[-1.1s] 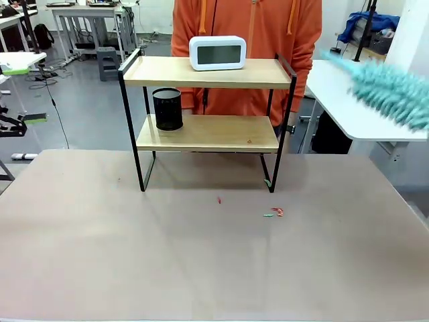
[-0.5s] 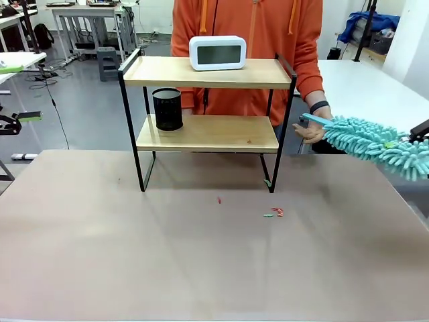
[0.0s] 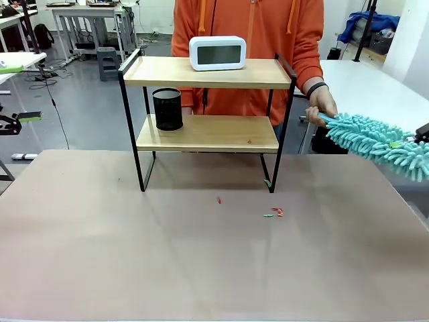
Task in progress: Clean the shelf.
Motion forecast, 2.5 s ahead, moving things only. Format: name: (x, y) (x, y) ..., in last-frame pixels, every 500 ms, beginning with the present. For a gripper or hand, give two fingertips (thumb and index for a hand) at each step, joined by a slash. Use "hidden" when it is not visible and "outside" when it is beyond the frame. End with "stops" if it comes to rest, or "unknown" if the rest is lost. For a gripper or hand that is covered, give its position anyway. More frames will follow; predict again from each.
turquoise microfiber duster: (378, 143) (378, 143) (375, 140) (337, 74) (265, 37) (260, 37)
hand on the right: (324, 120)/(320, 125) (331, 117)/(322, 125) (330, 115)/(320, 123) (288, 110)/(282, 115) (265, 93)/(258, 98) (259, 90)/(253, 96)
robot's left gripper: (22, 70)/(41, 113) (22, 70)/(41, 113) (22, 70)/(41, 113) (71, 91)/(84, 134) (107, 102)/(114, 141) (102, 99)/(110, 139)
robot's right gripper: (386, 154)/(386, 148) (390, 168)/(393, 133) (390, 167)/(394, 131) (371, 152)/(380, 108) (325, 154)/(331, 110) (337, 148)/(346, 103)

